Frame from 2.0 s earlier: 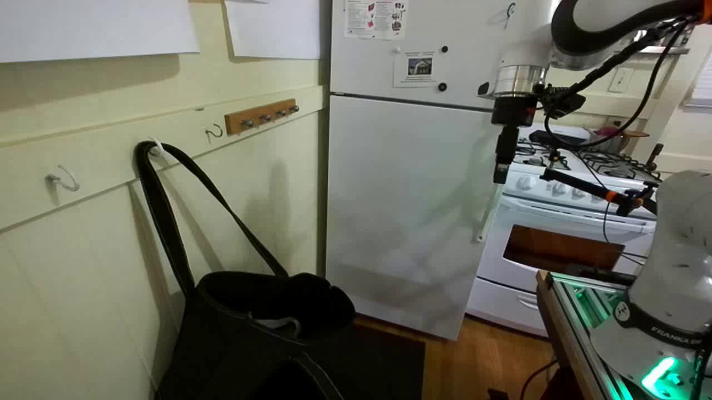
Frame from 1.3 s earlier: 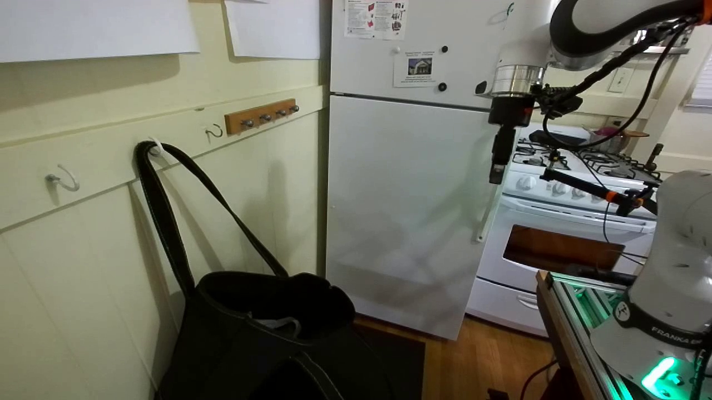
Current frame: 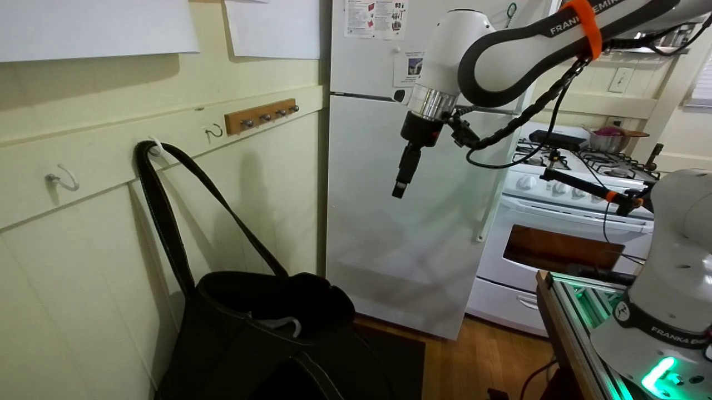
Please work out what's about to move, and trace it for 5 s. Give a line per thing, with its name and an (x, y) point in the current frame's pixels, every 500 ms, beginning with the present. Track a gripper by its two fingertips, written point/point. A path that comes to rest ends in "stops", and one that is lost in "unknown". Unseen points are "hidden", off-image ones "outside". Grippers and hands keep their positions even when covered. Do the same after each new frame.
gripper: (400, 183)/(397, 197) (389, 182)/(387, 197) (350, 191)/(350, 208) (317, 205)/(315, 222) (295, 212)/(290, 229) (290, 214)/(285, 231) (272, 221)/(263, 239) (262, 224)/(250, 245) (252, 231)/(244, 245) (244, 238)/(242, 242) (241, 230)/(239, 234)

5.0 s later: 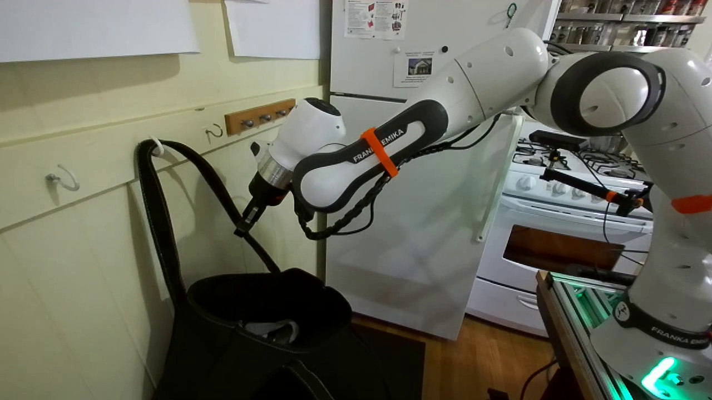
black tote bag: (251, 322) (246, 319) (243, 317) (242, 316) (239, 313) (240, 310) (239, 309) (232, 312) (227, 312) (223, 309) (219, 309)
gripper: (241, 230)/(239, 234) (229, 216)/(226, 220) (226, 207)/(223, 211) (222, 205)/(219, 209) (213, 200)/(211, 205) (218, 185)/(216, 190) (211, 189)/(208, 193) (188, 197)/(185, 201) (166, 188)/(164, 194) (149, 175)/(146, 180) (137, 164)/(135, 171)

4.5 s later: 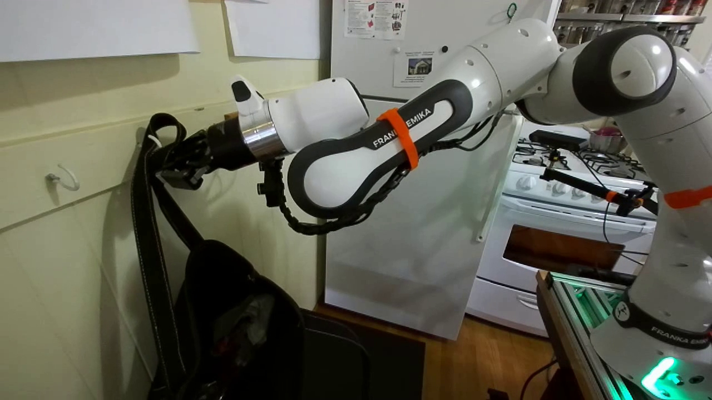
gripper: (149, 174)/(146, 180) (135, 164)/(132, 171) (119, 155)/(117, 162) (132, 143)/(130, 150) (139, 161)/(139, 167) (179, 195)/(181, 200) (188, 205)/(190, 210) stops

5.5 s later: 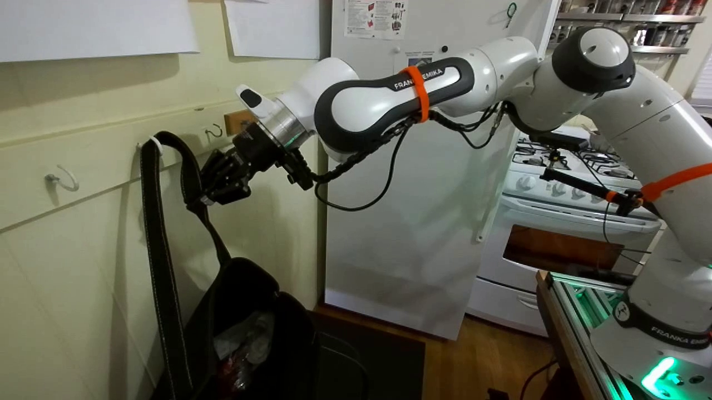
black tote bag: (231, 317) (228, 315) (225, 313) (223, 312) (220, 312) (219, 311) (218, 309) (219, 306) (218, 303) (217, 297) (221, 292)
gripper: (190, 207)/(192, 211) (183, 195)/(185, 200) (162, 188)/(166, 193) (150, 178)/(155, 184) (135, 180)/(140, 186) (133, 178)/(139, 185) (148, 162)/(154, 170) (161, 155)/(167, 163) (158, 146)/(166, 154) (155, 134)/(163, 142) (154, 116)/(162, 125)

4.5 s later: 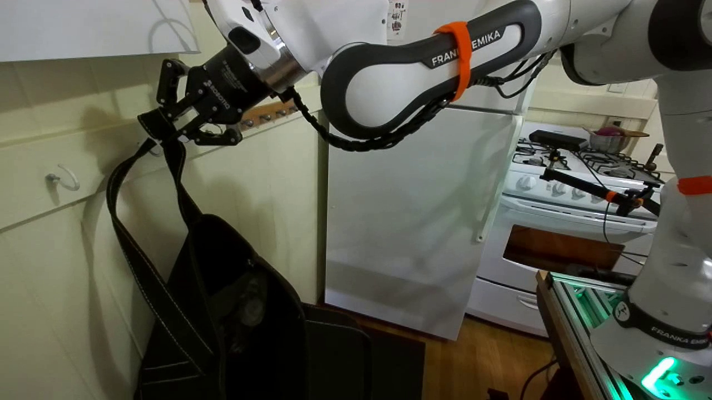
black tote bag: (217, 298) (221, 292) (225, 286) (226, 286) (227, 287) (228, 289) (228, 290) (227, 291) (227, 293) stops
gripper: (155, 135)/(163, 143) (153, 118)/(161, 126) (160, 91)/(168, 99) (160, 94)/(168, 103) (161, 105)/(168, 113) (140, 109)/(148, 118) (119, 114)/(128, 123) (111, 121)/(120, 129) (112, 136)/(122, 144) (119, 116)/(127, 125) (122, 122)/(129, 131)

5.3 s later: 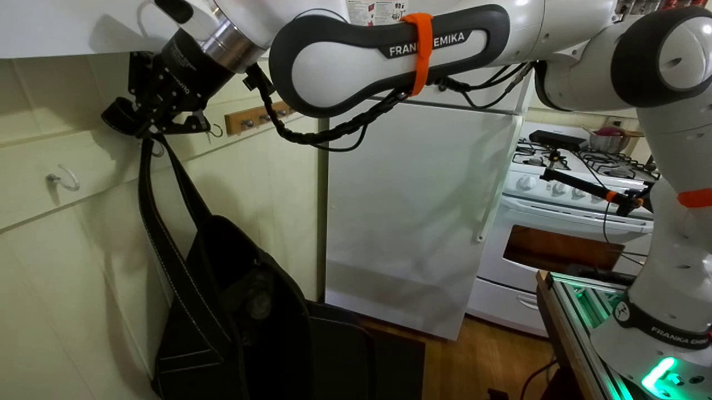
black tote bag: (226, 299) (228, 305) (230, 311) stops
gripper: (134, 127)/(141, 135) (151, 136)/(170, 156) (142, 104)/(182, 149) (163, 114)/(199, 155) (169, 112)/(202, 153) (172, 106)/(196, 147) (180, 109)/(198, 147) (190, 123)/(206, 157) (177, 119)/(193, 152) (167, 136)/(175, 154) (162, 140)/(163, 143)

